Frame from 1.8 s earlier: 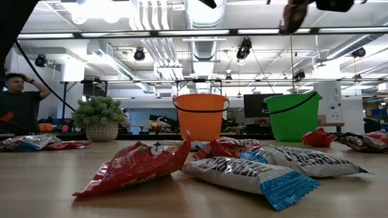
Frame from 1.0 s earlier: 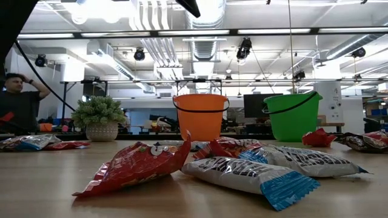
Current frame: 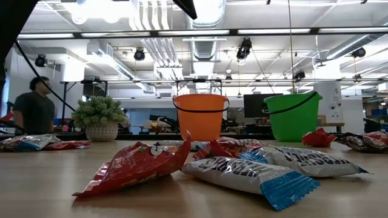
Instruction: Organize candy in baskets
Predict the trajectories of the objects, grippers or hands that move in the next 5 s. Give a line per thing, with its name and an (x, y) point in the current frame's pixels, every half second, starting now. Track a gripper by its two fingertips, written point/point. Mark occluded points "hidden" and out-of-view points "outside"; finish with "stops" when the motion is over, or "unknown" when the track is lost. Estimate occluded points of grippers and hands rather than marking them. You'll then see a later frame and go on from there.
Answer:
robot's left gripper: (194, 16)/(191, 9) (193, 17)/(190, 10) (191, 18)/(189, 11) (179, 18)/(178, 6) (170, 17)/(171, 6) (129, 21)/(132, 10) (96, 39)/(96, 31) (68, 73)/(70, 70) (69, 100)/(76, 99) (66, 120)/(71, 120) (65, 129)/(67, 129)
robot's right gripper: outside outside outside outside outside outside (306, 14)/(313, 18) (306, 28)/(314, 29) stops

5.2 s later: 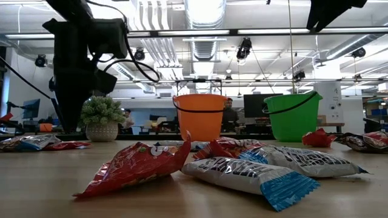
flat red candy packet: (67, 145) (67, 145) (67, 145) (69, 141) (76, 130) (121, 81) (159, 30) (175, 12) (190, 1) (201, 1) (207, 2)
white and blue Hershey's bar: (36, 142) (36, 142) (35, 142) (32, 141) (24, 139) (18, 145) stops
robot's left gripper: (69, 133)/(72, 133) (69, 137)/(72, 138) (68, 148)/(72, 149) (68, 150)/(69, 150) (79, 135)/(79, 135) (130, 79)/(130, 79) (163, 28)/(163, 28) outside outside outside outside
robot's right gripper: (307, 29)/(314, 31) (307, 29)/(314, 31) (308, 29)/(315, 31) (308, 29)/(315, 31) (308, 29)/(315, 31) (304, 26)/(310, 30) outside outside outside outside outside/(212, 3)

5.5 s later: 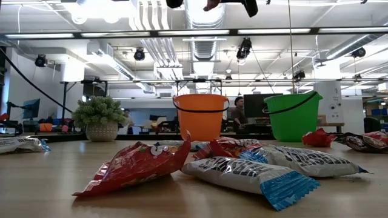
flat red candy packet: (213, 2) (215, 7) (222, 17) (235, 36) (250, 50) (256, 63) (269, 69) (286, 72) (294, 74) hidden hidden
robot's left gripper: outside outside outside (173, 14)/(176, 13) (162, 40)/(165, 40) (156, 41)/(159, 42) (151, 41)/(155, 41) (150, 42)/(155, 42) (151, 42)/(155, 42) (153, 32)/(157, 31) (151, 15)/(155, 12)
robot's right gripper: (211, 4)/(212, 4) (212, 6)/(212, 6) (220, 24)/(221, 24) (235, 43)/(235, 43) (251, 57)/(251, 57) (257, 67)/(257, 68) (272, 78)/(272, 78) (289, 75)/(289, 75) (296, 77)/(298, 77) (290, 73)/(297, 74) (285, 66)/(291, 67)

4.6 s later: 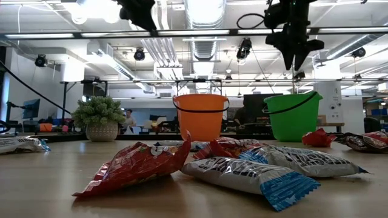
robot's left gripper: (152, 29)/(156, 28) (151, 13)/(155, 8) outside outside outside outside (179, 23)/(176, 13) (201, 41)/(200, 26) (205, 69)/(203, 56) (216, 102)/(219, 90) (222, 102)/(227, 92)
robot's right gripper: (288, 71)/(295, 72) (285, 66)/(290, 67) (288, 63)/(292, 65) (285, 58)/(288, 62) (283, 54)/(287, 58) (282, 55)/(288, 58) (284, 53)/(290, 57) (290, 51)/(294, 54) stops

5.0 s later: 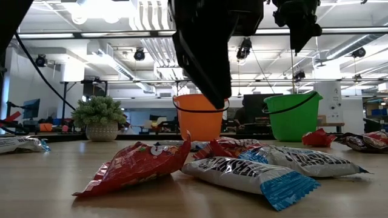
crinkled red candy packet: (229, 150) (229, 150) (229, 150) (220, 131) (212, 113) (204, 95) (197, 79) (191, 62) (182, 47) (187, 32) (194, 25)
red Skittles packet: (138, 167) (138, 167) (138, 167) (134, 167) (130, 167) (126, 167) stops
robot's left gripper: (222, 102)/(227, 92) (225, 118)/(232, 110) (236, 144)/(246, 136) (233, 149)/(239, 147) (221, 147)/(221, 147) (214, 76)/(214, 76) (200, 53)/(200, 53) (194, 56)/(194, 56) (183, 45)/(183, 45) (187, 31)/(187, 31) (198, 22)/(198, 22)
robot's right gripper: (292, 50)/(296, 53) (292, 50)/(296, 53) (292, 50)/(296, 53) (293, 48)/(297, 52) (294, 47)/(298, 50) (294, 46)/(297, 50) (292, 46)/(294, 49) (285, 47)/(287, 50) (282, 47)/(284, 50) (251, 27)/(254, 34) (226, 17)/(229, 27)

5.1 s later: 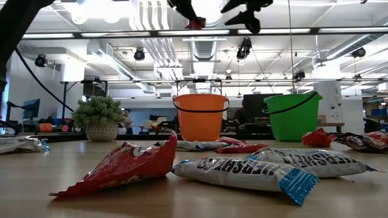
crinkled red candy packet: (196, 24) (198, 23) (200, 23) (200, 23) (203, 25) (221, 36) (253, 58) (278, 67) (287, 69) hidden hidden
robot's left gripper: (198, 22)/(198, 22) (200, 21)/(200, 21) (202, 20)/(202, 20) (202, 20)/(202, 20) (202, 20)/(202, 20) (190, 29)/(190, 30) (177, 38)/(176, 37) (174, 39)/(174, 38) (171, 40)/(171, 40) (169, 41)/(169, 41) (164, 42)/(165, 42)
robot's right gripper: (221, 15)/(224, 25) (208, 14)/(211, 25) (203, 20)/(207, 30) (204, 24)/(205, 24) (205, 23)/(205, 23) (222, 36)/(222, 36) (254, 58)/(255, 59) (279, 66)/(279, 66) (290, 67)/(291, 67) (289, 67)/(292, 67) (284, 67)/(288, 67)

